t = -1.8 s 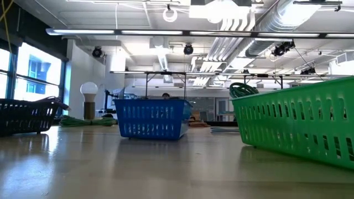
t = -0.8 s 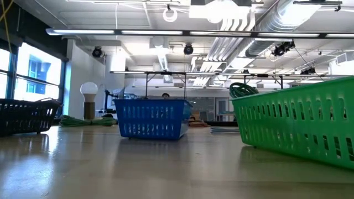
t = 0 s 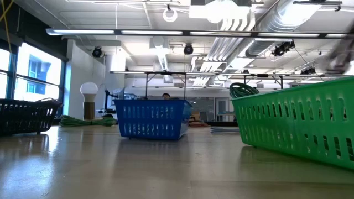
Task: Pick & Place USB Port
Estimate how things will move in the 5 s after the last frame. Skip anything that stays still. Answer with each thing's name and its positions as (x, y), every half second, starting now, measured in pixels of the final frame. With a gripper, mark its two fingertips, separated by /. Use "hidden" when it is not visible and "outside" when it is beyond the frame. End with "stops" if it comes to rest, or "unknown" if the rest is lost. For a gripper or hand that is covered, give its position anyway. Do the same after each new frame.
robot's left gripper: outside outside (162, 7)/(162, 12) (160, 11)/(159, 15) (154, 16)/(153, 17) (154, 16)/(153, 17) (155, 16)/(153, 17) (144, 21)/(140, 22) outside/(135, 2) (133, 9)/(133, 11) (135, 22)/(133, 23)
robot's right gripper: outside outside outside outside outside outside outside outside (254, 46)/(249, 46) (250, 83)/(245, 87) (257, 110)/(250, 113)

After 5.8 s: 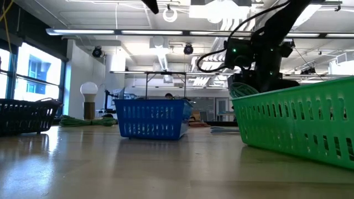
gray coiled USB cable: (235, 130) (233, 129) (250, 90) (275, 36) (284, 12) (274, 4) (258, 11) (253, 12) (227, 19) (202, 26) (180, 36)
robot's left gripper: (156, 15)/(156, 14) (159, 13)/(160, 12) (174, 12)/(174, 9) (216, 6)/(218, 4) outside outside outside outside outside (226, 8)/(226, 8) (159, 31)/(159, 31)
robot's right gripper: (257, 134)/(251, 134) (252, 136)/(252, 136) (250, 102)/(250, 102) (272, 20)/(272, 20) outside outside outside outside outside (251, 5)/(247, 7) (258, 12)/(255, 13)

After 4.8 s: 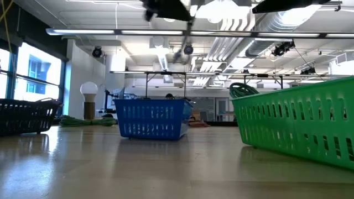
gray coiled USB cable: (186, 30) (169, 45) (161, 58) (165, 68) (169, 78) (171, 88) (174, 96) (178, 103) stops
robot's left gripper: (189, 20)/(189, 20) (151, 40)/(151, 40) (163, 47)/(163, 47) (163, 58)/(163, 58) (167, 74)/(167, 74) (165, 83)/(165, 83) (162, 85)/(166, 82) (162, 69)/(171, 66) (150, 51)/(156, 52) (112, 72)/(117, 75) (94, 79)/(99, 82)
robot's right gripper: (257, 9)/(253, 10) (258, 15)/(256, 14) (261, 14)/(257, 14) (267, 19)/(261, 19) (271, 23)/(264, 24) stops

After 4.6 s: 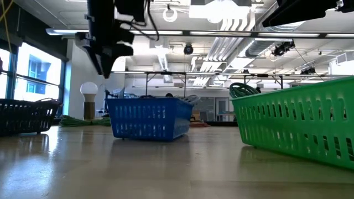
green bundled cable: (88, 122) (88, 122) (88, 122) (88, 122) (88, 122) (88, 122) (88, 122) (88, 122) (88, 122) (129, 56) hidden
robot's left gripper: (101, 73)/(106, 77) (94, 81)/(99, 84) (98, 86)/(103, 88) (85, 112)/(89, 114) (87, 119)/(92, 121) (86, 116)/(91, 120) (86, 115)/(91, 119) (81, 122)/(86, 125) (84, 122)/(84, 123) (125, 73)/(125, 73) outside
robot's right gripper: (270, 24)/(264, 24) (270, 23)/(264, 24) (271, 25)/(265, 26) (272, 26)/(265, 27) (271, 24)/(264, 25) (271, 24)/(265, 25) (271, 23)/(265, 25) (273, 23)/(266, 25) (273, 22)/(266, 24) (268, 19)/(262, 21) outside

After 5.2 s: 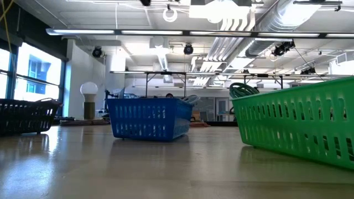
green bundled cable: hidden hidden (205, 1) (211, 1) (218, 2) (223, 2) (225, 2) (225, 9) (246, 15) (287, 32) (337, 14)
robot's left gripper: outside outside outside outside outside outside outside (207, 2)/(206, 0) (207, 7)/outside outside outside
robot's right gripper: outside outside outside outside outside outside outside (192, 2)/(191, 3) (218, 6)/(217, 6) (274, 37)/(272, 37) outside

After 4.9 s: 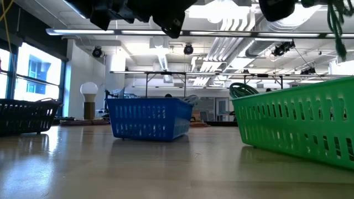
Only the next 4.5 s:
green bundled cable: (335, 15) (343, 8) (317, 34) (283, 69) (281, 80) (275, 88) (272, 90) stops
robot's left gripper: outside (202, 16)/(200, 7) (183, 38)/(185, 33) (178, 48)/(180, 43) (172, 55)/(174, 51) (174, 54)/(175, 50) (150, 50)/(152, 52) (112, 69)/(115, 72) (80, 85)/(90, 87) (71, 92)/(81, 95)
robot's right gripper: outside outside (266, 43)/(266, 44) (267, 68)/(267, 69) (280, 78)/(281, 86) (274, 23)/(273, 43) outside (257, 23)/(254, 30) (244, 45)/(240, 50) (242, 59)/(237, 64)

